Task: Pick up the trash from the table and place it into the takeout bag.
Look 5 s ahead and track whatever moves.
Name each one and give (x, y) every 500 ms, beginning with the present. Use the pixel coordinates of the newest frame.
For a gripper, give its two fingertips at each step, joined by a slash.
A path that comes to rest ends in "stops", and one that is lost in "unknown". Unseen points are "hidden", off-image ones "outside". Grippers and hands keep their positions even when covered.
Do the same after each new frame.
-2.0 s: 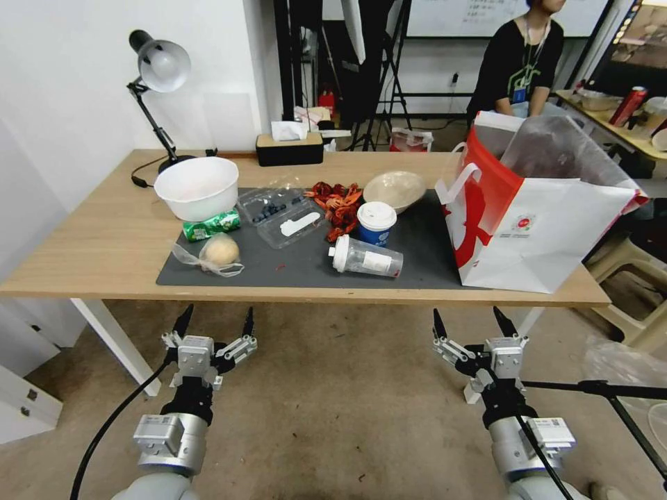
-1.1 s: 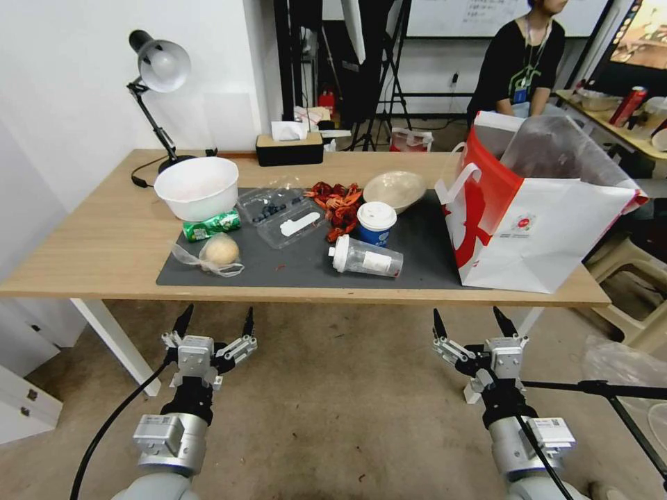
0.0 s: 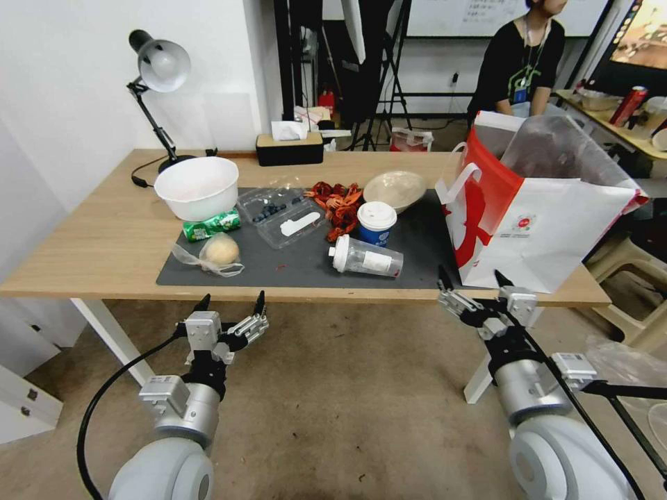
clear plastic cup with white lid: (367, 257) (367, 257) (367, 257) (367, 257) (363, 255) (357, 252) (372, 226) (463, 109) (520, 97) (524, 148) hidden
robot's right gripper: (495, 271)/(442, 267) (443, 247)/(404, 262) (410, 242)/(382, 264) (396, 248)/(370, 270) (390, 251)/(366, 273) (382, 264)/(369, 277) (374, 253)/(360, 267) (438, 136)/(416, 144) (566, 124)/(532, 123) (581, 137)/(524, 133) (513, 134)/(461, 137)

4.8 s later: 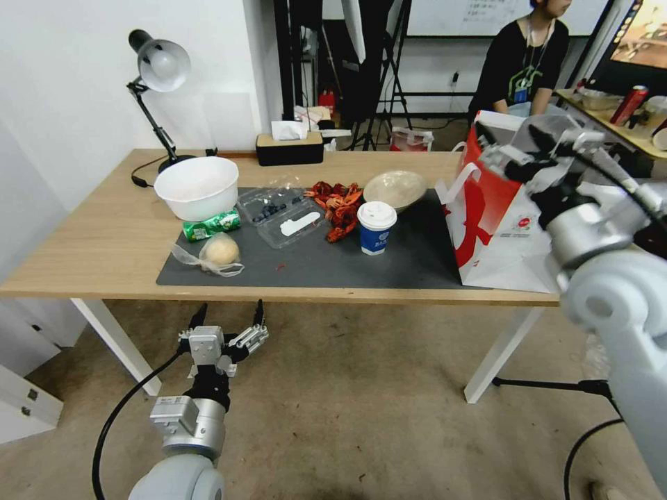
blue paper cup with white lid: (376, 227) (376, 227) (376, 227) (376, 227) (376, 227) (376, 227) (376, 227) (380, 217) (388, 193) (467, 158) (563, 120)
robot's right gripper: (539, 123)/(486, 119) (488, 208)/(431, 222) (493, 290)/(438, 295) (481, 290)/(428, 294) (442, 259)/(396, 264) (415, 242)/(375, 245) (395, 234)/(360, 236) (384, 234)/(365, 236) (379, 212)/(374, 212) (462, 123)/(461, 123) (552, 142)/(552, 142)

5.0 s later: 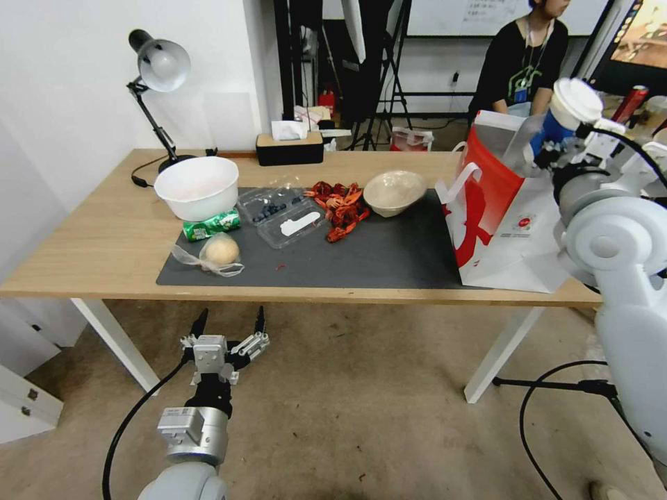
blue paper cup with white lid: (563, 120) (547, 140) (534, 156) hidden hidden hidden hidden hidden hidden hidden hidden
robot's right gripper: (552, 142)/(552, 142) (547, 164)/(546, 164) (557, 169)/(535, 155) (570, 128)/(527, 102) (513, 161)/(451, 171) (505, 287)/(447, 290) (493, 304)/(437, 305) (470, 265)/(420, 261) (433, 223)/(394, 211) (413, 217)/(382, 199) (407, 214)/(379, 194)

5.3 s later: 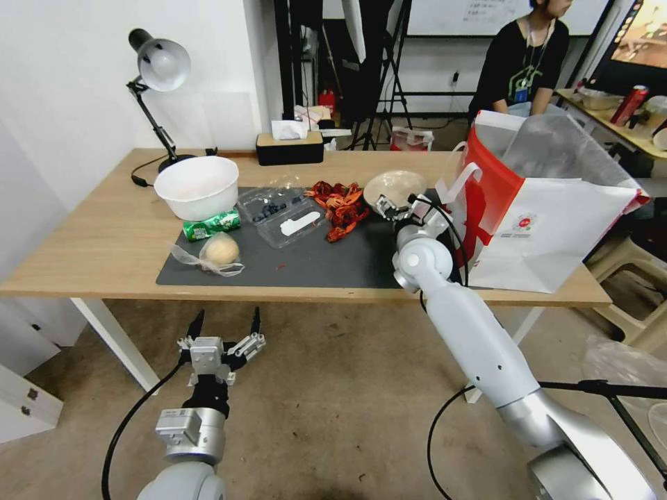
beige paper bowl: (395, 193) (382, 185) (381, 162) (417, 112) (478, 55) (542, 94) (540, 183) hidden hidden hidden hidden
robot's right gripper: (404, 211)/(382, 195) (397, 205)/(390, 200) (406, 187)/(405, 187) (401, 131)/(401, 131) (504, 66)/(504, 66) (584, 110)/(583, 110) (607, 122)/(569, 125) (514, 140)/(461, 137) (497, 230)/(443, 232) (491, 298)/(439, 296) (490, 301)/(438, 298)

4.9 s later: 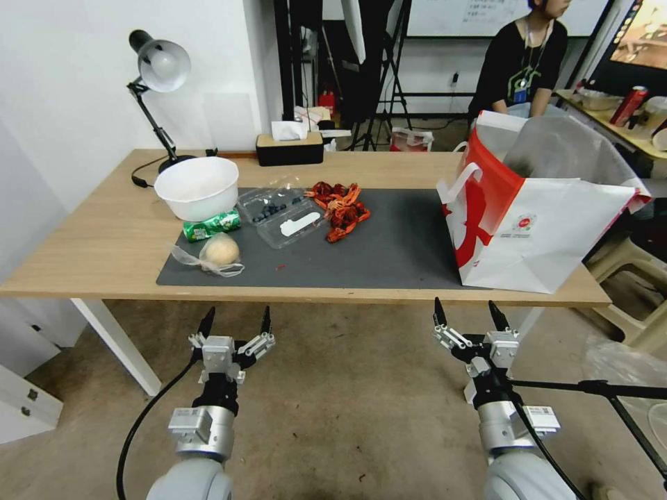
bun in clear plastic bag: (215, 255) (215, 255) (215, 255) (216, 255) (218, 253) (225, 244) (265, 207) (346, 168) (445, 131) (531, 125) (560, 134)
robot's left gripper: (216, 308)/(268, 308) (211, 262)/(261, 267) (212, 245)/(255, 252) (203, 236)/(243, 245) (212, 246)/(238, 253) (223, 245)/(229, 247) (267, 200)/(269, 201) (350, 150)/(352, 151) (469, 117)/(471, 118) (550, 121)/(552, 123) (563, 121)/(580, 135)

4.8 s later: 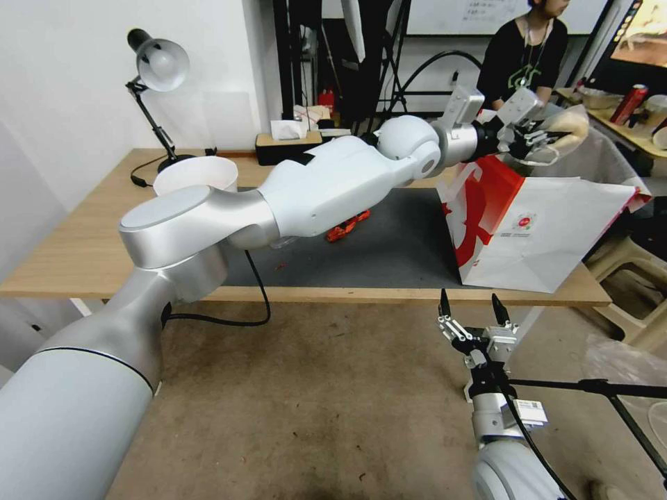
robot's left gripper: (566, 127)/(572, 132) (549, 108)/(580, 130) (449, 75)/(497, 86) (355, 114)/(395, 119) (285, 156)/(322, 161) (236, 197)/(276, 203) (204, 243)/(251, 250) (192, 281)/(240, 285) (191, 282)/(238, 285) (195, 247)/(239, 256) (180, 224)/(220, 236)
robot's right gripper: (492, 295)/(444, 291) (492, 297)/(443, 292) (493, 298)/(445, 293) (491, 298)/(442, 293) (489, 301)/(440, 297) (484, 304)/(436, 300) (485, 306)/(437, 301) (484, 306)/(435, 301) stops

